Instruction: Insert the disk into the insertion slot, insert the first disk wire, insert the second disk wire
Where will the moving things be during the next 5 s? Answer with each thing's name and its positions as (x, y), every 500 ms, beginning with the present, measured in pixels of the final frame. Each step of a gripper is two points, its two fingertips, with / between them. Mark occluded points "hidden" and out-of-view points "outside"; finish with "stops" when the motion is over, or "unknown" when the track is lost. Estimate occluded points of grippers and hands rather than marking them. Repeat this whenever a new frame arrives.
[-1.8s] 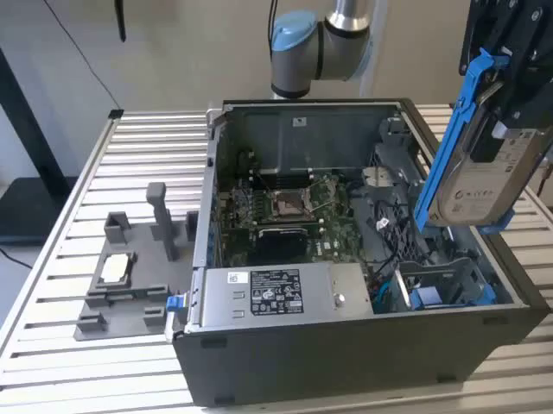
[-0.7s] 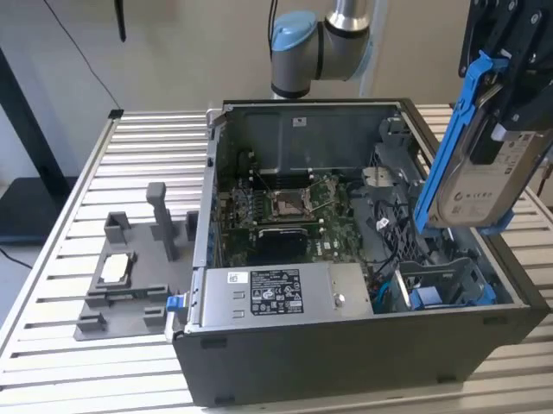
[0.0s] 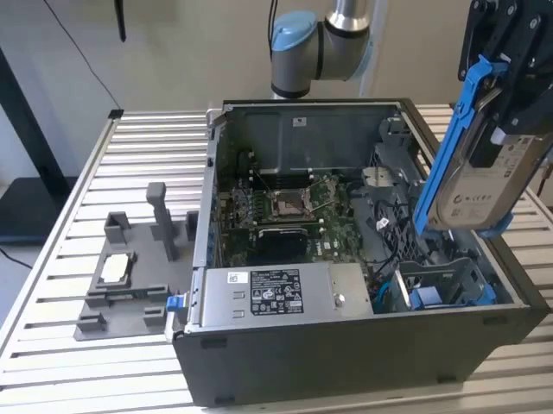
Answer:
hard disk in blue caddy: (493, 158) (493, 162) (493, 165) (493, 169) (492, 175) (491, 180) (490, 186) (488, 192) (485, 198) (483, 199) (481, 202)
black two-finger gripper: (480, 166)/(476, 154) (480, 170)/(476, 157) (480, 174)/(476, 161) (480, 178)/(476, 165) (479, 183)/(475, 170) (479, 189)/(474, 176) (478, 195)/(473, 181) (475, 201)/(471, 187) (472, 207)/(467, 193) (470, 209)/(466, 195) (468, 212)/(464, 198)

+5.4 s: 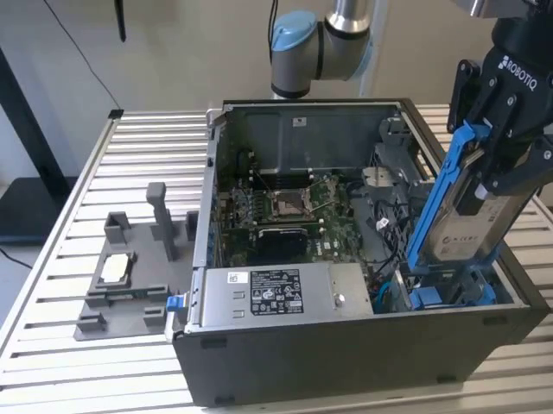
hard disk in blue caddy: (480, 204) (477, 207) (475, 210) (473, 214) (471, 217) (470, 219) (468, 222) (467, 225) (464, 230) (461, 235) (459, 241)
black two-finger gripper: (467, 215)/(462, 201) (464, 218)/(460, 204) (462, 221)/(458, 207) (461, 224)/(456, 210) (459, 227)/(455, 213) (458, 231)/(453, 217) (456, 234)/(452, 220) (455, 237)/(451, 223) (453, 242)/(449, 229) (450, 248)/(446, 235) (447, 254)/(443, 241)

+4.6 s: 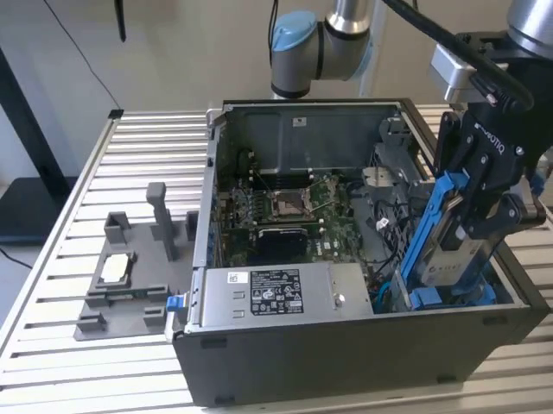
hard disk in blue caddy: (461, 237) (458, 242) (457, 245) (456, 247) (455, 249) (447, 262) (429, 295) (428, 298) stops
black two-finger gripper: (449, 250)/(445, 236) (447, 256)/(442, 242) (445, 260)/(440, 246) (443, 262)/(439, 248) (442, 264)/(438, 250) (443, 265)/(436, 247) (444, 267)/(430, 239) (447, 271)/(429, 234) (450, 269)/(430, 227) (455, 260)/(434, 218) (460, 252)/(438, 210)

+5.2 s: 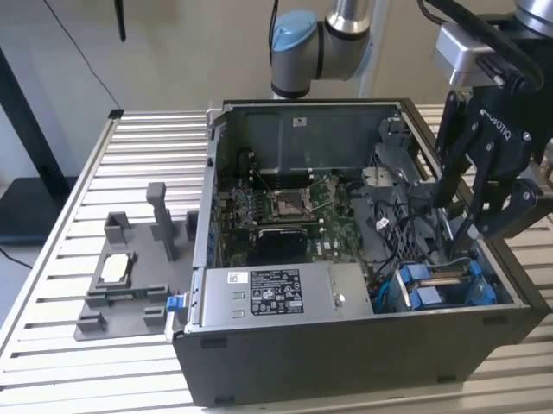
black two-finger gripper: (461, 248)/(440, 206) (466, 246)/(444, 204) (471, 243)/(448, 202) (476, 241)/(452, 199) (478, 240)/(454, 198) (479, 239)/(455, 198) (480, 238)/(455, 198) (479, 237)/(455, 197) (474, 233)/(452, 194) (472, 232)/(450, 193) (470, 232)/(448, 194)

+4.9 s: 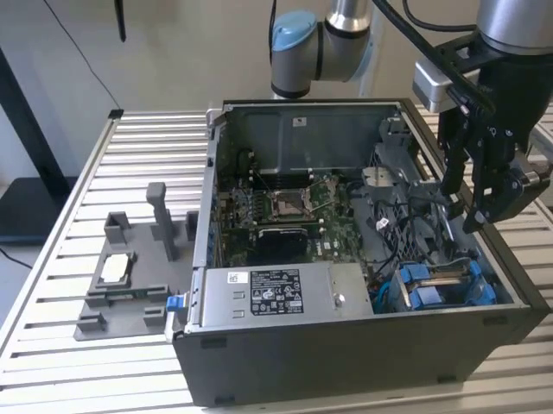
black two-finger gripper: (470, 232)/(448, 193) (468, 231)/(449, 195) (467, 229)/(449, 197) (465, 228)/(449, 199) (462, 225)/(450, 205) (457, 221)/(452, 212) (456, 220)/(453, 213) (456, 220)/(453, 213) (456, 222)/(452, 215) (457, 226)/(453, 219) (459, 232)/(456, 225)

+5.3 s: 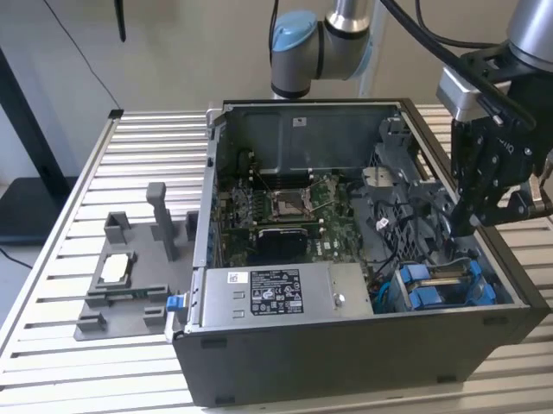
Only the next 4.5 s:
black two-finger gripper: (461, 235)/(457, 229) (460, 241)/(457, 234) (459, 246)/(456, 239) (458, 250)/(455, 244) (457, 255)/(453, 248) (456, 260)/(452, 253) (455, 263)/(452, 256) (455, 265)/(452, 258) stops

